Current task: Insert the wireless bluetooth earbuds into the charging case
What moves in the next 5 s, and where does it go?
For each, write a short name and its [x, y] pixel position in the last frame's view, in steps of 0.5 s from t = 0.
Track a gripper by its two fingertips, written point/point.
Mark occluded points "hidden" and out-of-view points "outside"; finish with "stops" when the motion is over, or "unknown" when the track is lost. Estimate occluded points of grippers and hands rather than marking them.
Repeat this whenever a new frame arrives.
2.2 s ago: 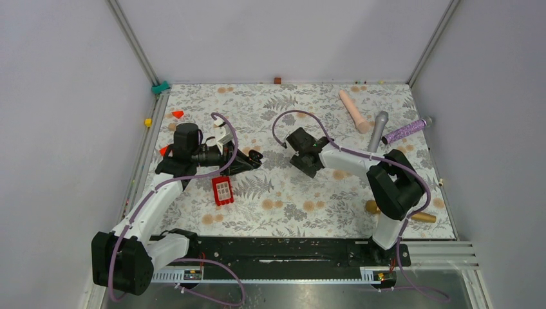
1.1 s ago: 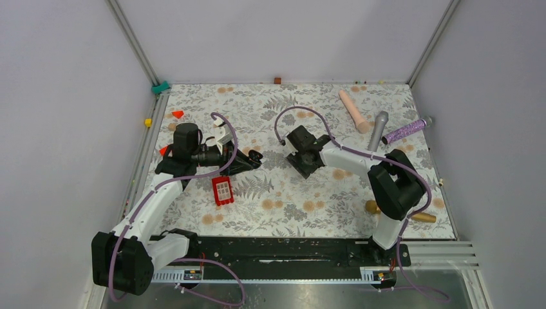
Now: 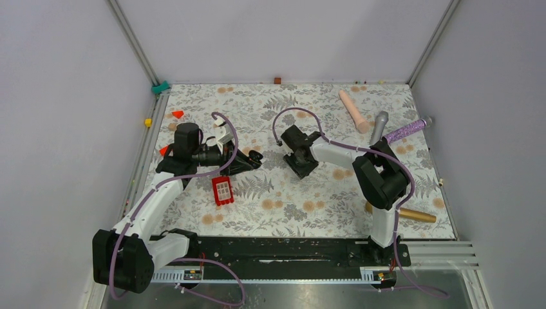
robot's right gripper: [302, 177]/[308, 172] [300, 178]/[303, 175] [286, 184]/[289, 181] [286, 200]/[288, 197] [288, 195]/[296, 186] [290, 190]/[295, 181] [288, 201]/[292, 192] [290, 203]/[295, 192] [289, 201]/[295, 189] [281, 204]/[288, 193] [281, 205]/[286, 196]

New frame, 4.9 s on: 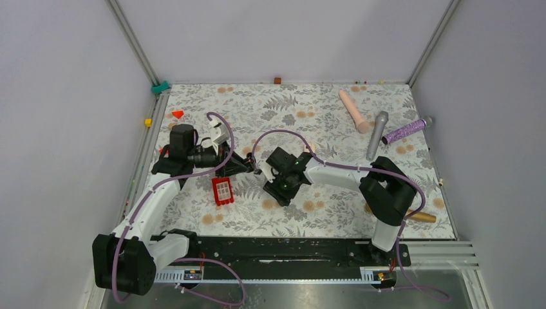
black charging case: [250, 160] [250, 161] [249, 160] [251, 165] [252, 167] [254, 168] [255, 171] [257, 172] [253, 166] stops
robot's left gripper: [248, 164]/[249, 168] [248, 164]/[249, 168] [248, 164]/[249, 168] [248, 164]/[249, 169] [249, 165]/[250, 169] [252, 167]/[252, 172] [253, 171]/[254, 176] [253, 174]/[253, 178] [249, 167]/[250, 171] stops
robot's right gripper: [281, 205]/[286, 196] [280, 204]/[284, 197] [280, 206]/[285, 197] [280, 203]/[286, 198] [279, 195]/[285, 187] [267, 177]/[276, 160] [258, 173]/[271, 158] [270, 162]/[285, 143] [293, 211]/[290, 187] [289, 212]/[281, 192] [286, 209]/[280, 196]

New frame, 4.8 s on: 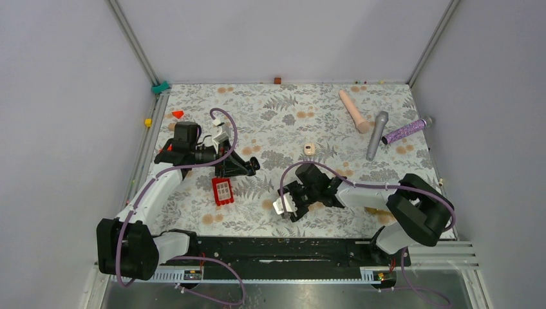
black charging case: [253, 166] [253, 166] [253, 166] [253, 166] [253, 166] [255, 168] [260, 173] [258, 173] [229, 153] [212, 147] [209, 152]
black earbud: hidden hidden hidden hidden hidden hidden hidden [268, 203] [248, 197] [238, 194] [238, 194]
robot's left gripper: [249, 167]/[250, 171] [249, 167]/[249, 171] [249, 167]/[249, 171] [249, 167]/[249, 171] [249, 167]/[249, 171] [252, 169]/[252, 173] [258, 174]/[258, 179] [260, 177]/[260, 181] [239, 159]/[240, 163] [205, 151]/[207, 155] [205, 153]/[207, 158]
robot's right gripper: [288, 211]/[281, 195] [285, 208]/[279, 196] [287, 205]/[282, 195] [284, 204]/[282, 199] [288, 206]/[286, 201] [291, 197]/[290, 192] [283, 188]/[283, 184] [276, 185]/[277, 183] [279, 188]/[279, 182] [246, 182]/[248, 176] [238, 188]/[242, 183]

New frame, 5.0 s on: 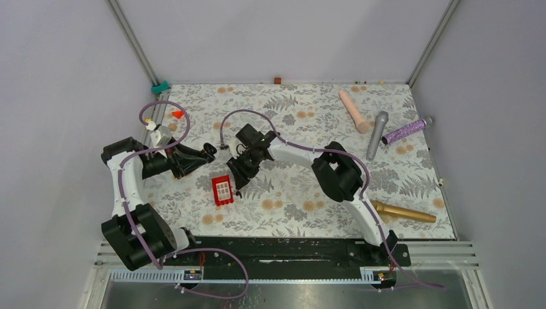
black charging case: [209, 152] [209, 152] [209, 152] [210, 153] [214, 155] [221, 151] [243, 132] [261, 123] [272, 131] [279, 137] [281, 141]
black earbud: [238, 194] [238, 194] hidden hidden hidden hidden hidden hidden [284, 155] [286, 152] [292, 144]
robot's left gripper: [206, 154]/[207, 158] [206, 154]/[208, 159] [206, 154]/[208, 159] [206, 154]/[208, 158] [207, 154]/[209, 159] [217, 148]/[218, 153] [246, 135]/[246, 139] [259, 113]/[261, 117] [270, 127]/[272, 130] [277, 136]/[278, 140] [278, 139]/[279, 143]
robot's right gripper: [238, 188]/[242, 183] [234, 195]/[239, 188] [235, 198]/[239, 191] [236, 197]/[238, 192] [238, 196]/[239, 192] [267, 152]/[269, 148] [292, 123]/[295, 120] [304, 129]/[307, 125] [287, 149]/[288, 145] [281, 148]/[283, 145] [287, 140]/[289, 136]

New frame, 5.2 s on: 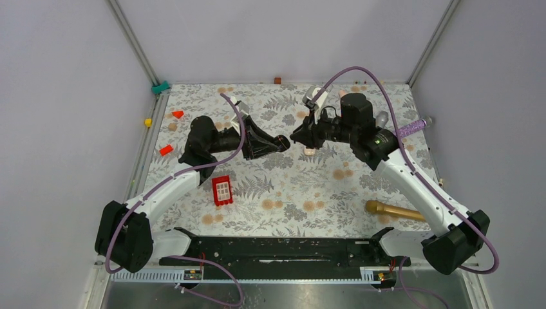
black earbud: [294, 141] [291, 150] [286, 154] [286, 154] [289, 150] [291, 148] [293, 147] [293, 154] [292, 168] stops
robot's right gripper: [291, 136]/[293, 133] [286, 148]/[287, 144] [280, 152]/[281, 149] [282, 149]/[284, 146] [286, 146]/[287, 142] [293, 139]/[294, 135] [297, 133]/[299, 130] [290, 158]/[292, 156] [290, 168]/[292, 168] [288, 169]/[295, 166] [289, 143]/[304, 128]

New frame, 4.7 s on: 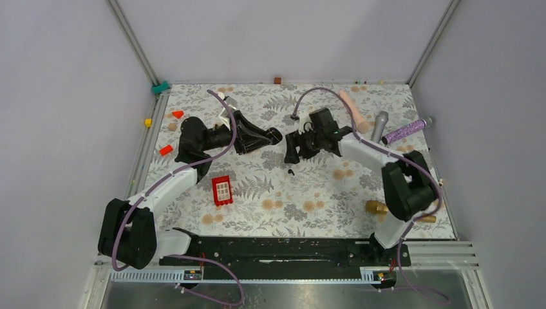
black charging case: [273, 136] [281, 147] [285, 154] [287, 154] [288, 153] [274, 138] [267, 134] [257, 128] stops
robot's left gripper: [271, 135]/[272, 139] [276, 142]/[277, 146] [284, 154]/[284, 158] [285, 155]/[284, 160] [285, 156]/[284, 160] [271, 140]/[271, 145] [263, 135]/[263, 140] [253, 129]/[253, 135] stops
robot's right gripper: [285, 161]/[299, 154] [289, 148]/[300, 127] [287, 155]/[296, 134] [292, 150]/[303, 128] [294, 150]/[304, 127] [295, 143]/[304, 121] [302, 158]/[302, 141] [296, 169]/[289, 152] [293, 172]/[287, 163] stops

